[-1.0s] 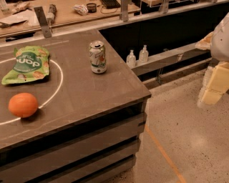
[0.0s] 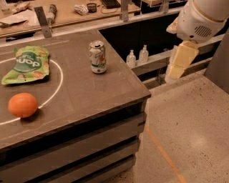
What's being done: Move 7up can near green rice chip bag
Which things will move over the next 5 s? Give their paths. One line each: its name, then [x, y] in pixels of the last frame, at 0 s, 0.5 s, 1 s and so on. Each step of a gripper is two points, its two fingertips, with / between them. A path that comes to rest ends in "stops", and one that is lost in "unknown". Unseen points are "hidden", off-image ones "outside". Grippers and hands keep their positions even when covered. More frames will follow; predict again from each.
7up can: [98, 58] [98, 58] [98, 58] [98, 58] [98, 58] [98, 58] [98, 58] [91, 56] [86, 55] [76, 50] [70, 45]
robot gripper: [170, 81]/[171, 63] [156, 76]/[157, 59] [141, 70]/[142, 55] [127, 66]/[128, 52] [114, 65]/[114, 51] [103, 64]/[102, 51] [93, 60]/[94, 51] [86, 58]/[87, 50] [81, 56]/[83, 50] [70, 53]/[72, 45] [65, 48]/[66, 40]

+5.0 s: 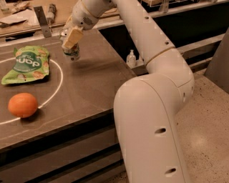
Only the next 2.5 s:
7up can: [70, 45] [66, 45] [60, 47] [59, 51] [58, 55] [57, 55]
robot gripper: [65, 48]/[66, 40] [61, 47]/[62, 40] [54, 48]/[57, 42] [53, 52]/[55, 45] [51, 55]/[53, 49] [53, 62]/[53, 48]

